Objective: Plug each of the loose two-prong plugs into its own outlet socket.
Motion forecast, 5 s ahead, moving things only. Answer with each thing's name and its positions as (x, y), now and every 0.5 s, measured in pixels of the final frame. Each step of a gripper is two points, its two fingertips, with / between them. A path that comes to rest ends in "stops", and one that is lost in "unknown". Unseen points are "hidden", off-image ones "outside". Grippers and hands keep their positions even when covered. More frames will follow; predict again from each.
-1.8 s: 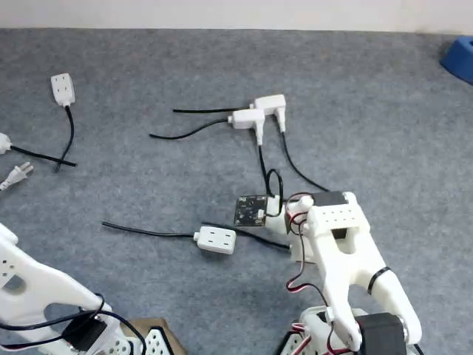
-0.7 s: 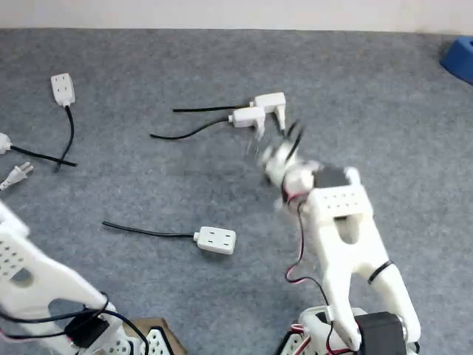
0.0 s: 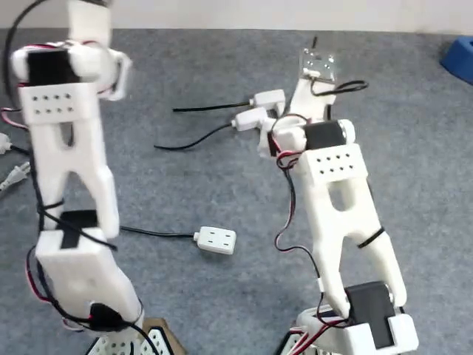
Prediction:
white two-prong plug with black cord: (276, 154) (268, 142) (253, 142) (231, 167) (231, 168) (231, 176) (231, 181) (241, 167) (235, 170) (229, 174) (238, 182)
left gripper: (92, 55)/(118, 63) (152, 111)/(185, 127) (153, 185)/(185, 211) (167, 166)/(205, 190) (187, 158)/(225, 193) (186, 151)/(221, 183) (177, 148)/(210, 177) (176, 149)/(206, 182) (181, 151)/(214, 184) (187, 152)/(221, 186) (165, 152)/(205, 176)
right gripper: (273, 148)/(284, 153) (265, 135)/(276, 141) (251, 135)/(261, 142) (228, 161)/(239, 166) (228, 163)/(239, 168) (227, 170)/(238, 175) (226, 177)/(237, 180) (237, 162)/(249, 166) (231, 166)/(242, 169) (225, 169)/(236, 173) (233, 177)/(244, 180)

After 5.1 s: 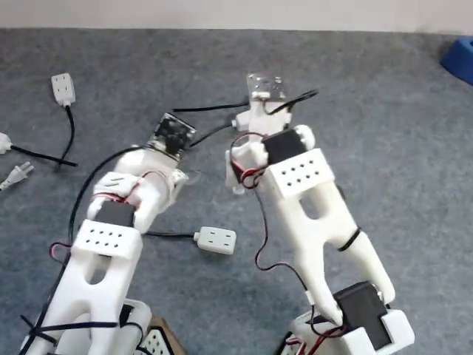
white two-prong plug with black cord: (240, 183) (256, 207) (234, 221) (282, 211) (307, 202) (300, 196) (293, 190) (291, 195) (290, 200) (287, 199) (278, 194)
white outlet socket with black cord: (214, 240) (214, 240) (214, 240) (214, 240) (215, 237) (215, 230) (216, 224) (215, 220) (216, 202) stops
left gripper: (159, 152)/(200, 173) (89, 148)/(140, 153) (100, 164)/(146, 180) (164, 203)/(178, 234) (203, 224)/(199, 262) (204, 218)/(200, 251) (206, 213)/(201, 240) (207, 209)/(203, 234) (212, 194)/(210, 219) (203, 188)/(204, 214) (156, 157)/(168, 178)
right gripper: (236, 178)/(247, 181) (251, 203)/(262, 203) (228, 217)/(239, 216) (277, 206)/(288, 207) (303, 197)/(314, 199) (295, 191)/(306, 193) (288, 186)/(299, 187) (286, 191)/(297, 191) (284, 195)/(295, 196) (282, 194)/(293, 195) (273, 190)/(284, 190)

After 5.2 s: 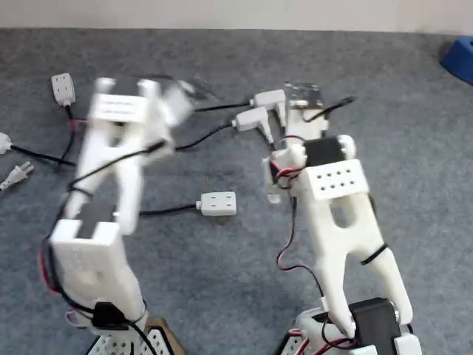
white two-prong plug with black cord: (274, 192) (250, 192) (226, 192) (231, 188) (242, 177) (250, 179) (256, 193) (242, 196) (232, 194) (227, 188) (221, 181)
left gripper: (137, 144)/(154, 164) (89, 159)/(113, 177) (41, 174)/(73, 189) (36, 177)/(68, 191) (52, 173)/(79, 188) (81, 171)/(106, 184) (112, 173)/(138, 183) (118, 174)/(145, 183) (118, 174)/(145, 183) (117, 174)/(144, 183) (124, 175)/(150, 184)
right gripper: (269, 188)/(280, 189) (245, 187)/(256, 188) (221, 187)/(232, 188) (226, 184)/(237, 185) (236, 174)/(248, 173) (245, 177)/(256, 176) (251, 191)/(262, 191) (238, 194)/(249, 195) (230, 196)/(244, 196) (228, 199)/(248, 198) (245, 203)/(267, 203)

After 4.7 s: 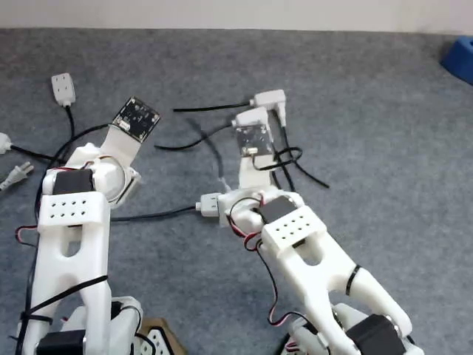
white two-prong plug with black cord: (225, 186) (219, 177) (213, 167) (211, 165) (211, 165) (209, 166) (210, 167) (214, 168) (214, 163) (213, 158) (215, 147)
white outlet socket with black cord: (216, 204) (214, 197) (212, 189) (212, 188) (213, 192) (215, 203) stops
left gripper: (117, 174)/(143, 183) (129, 175)/(154, 185) (142, 177)/(165, 186) (158, 172)/(180, 188) (174, 175)/(195, 192) (176, 172)/(196, 189) (177, 150)/(185, 167) (197, 146)/(198, 166) (201, 148)/(201, 164) (200, 149)/(200, 160) (202, 141)/(202, 150)
right gripper: (228, 200)/(249, 199) (256, 205)/(279, 205) (284, 210)/(308, 211) (308, 214)/(333, 217) (310, 214)/(335, 217) (310, 215)/(335, 218) (307, 216)/(332, 219) (311, 217)/(336, 219) (314, 217)/(339, 220) (317, 218)/(341, 221) (341, 221)/(364, 227)

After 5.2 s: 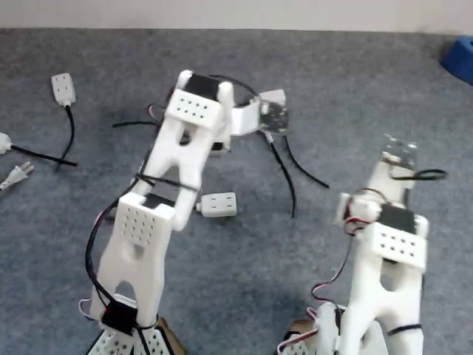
white two-prong plug with black cord: (216, 142) (252, 197) (262, 240) (260, 248) (260, 248) (260, 248) (260, 248) (260, 248) (260, 248) (262, 248) (258, 235)
left gripper: (202, 136)/(202, 145) (248, 182)/(246, 195) (219, 174)/(226, 191) (112, 169)/(135, 183) (12, 196)/(47, 205) (18, 214)/(54, 223) (21, 221)/(56, 230) (21, 220)/(56, 229) (21, 220)/(56, 229) (21, 220)/(56, 229) (17, 216)/(50, 225)
right gripper: (353, 222)/(375, 229) (382, 238)/(403, 249) (362, 237)/(383, 248) (317, 245)/(330, 241) (275, 256)/(279, 236) (254, 237)/(270, 227) (248, 237)/(269, 231) (252, 250)/(273, 243) (251, 253)/(271, 243) (254, 248)/(268, 242) (251, 231)/(262, 228)

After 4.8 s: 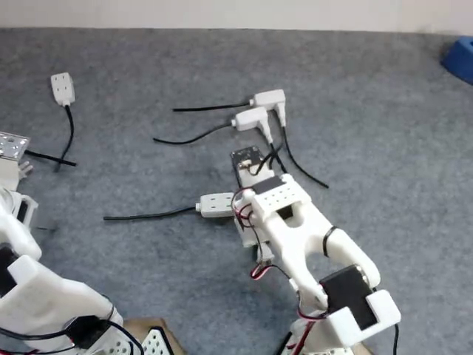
white two-prong plug with black cord: (262, 248) (251, 216) (248, 173) (235, 158) (228, 176) (224, 187) (224, 190) (226, 193) (227, 194) (228, 190) (234, 182)
left gripper: (21, 220)/(55, 229) (11, 209)/(41, 217) (63, 152)/(105, 155) (123, 179)/(163, 196) (159, 185)/(199, 211) (173, 172)/(215, 201) (174, 172)/(215, 200) (172, 174)/(213, 203) (170, 174)/(211, 202) (148, 174)/(191, 193) (100, 177)/(145, 179)
right gripper: (256, 245)/(267, 241) (245, 212)/(256, 209) (242, 166)/(253, 165) (230, 151)/(241, 153) (223, 170)/(234, 171) (219, 181)/(230, 182) (219, 184)/(230, 186) (222, 188)/(233, 190) (223, 189)/(234, 191) (224, 186)/(235, 187) (228, 178)/(239, 178)

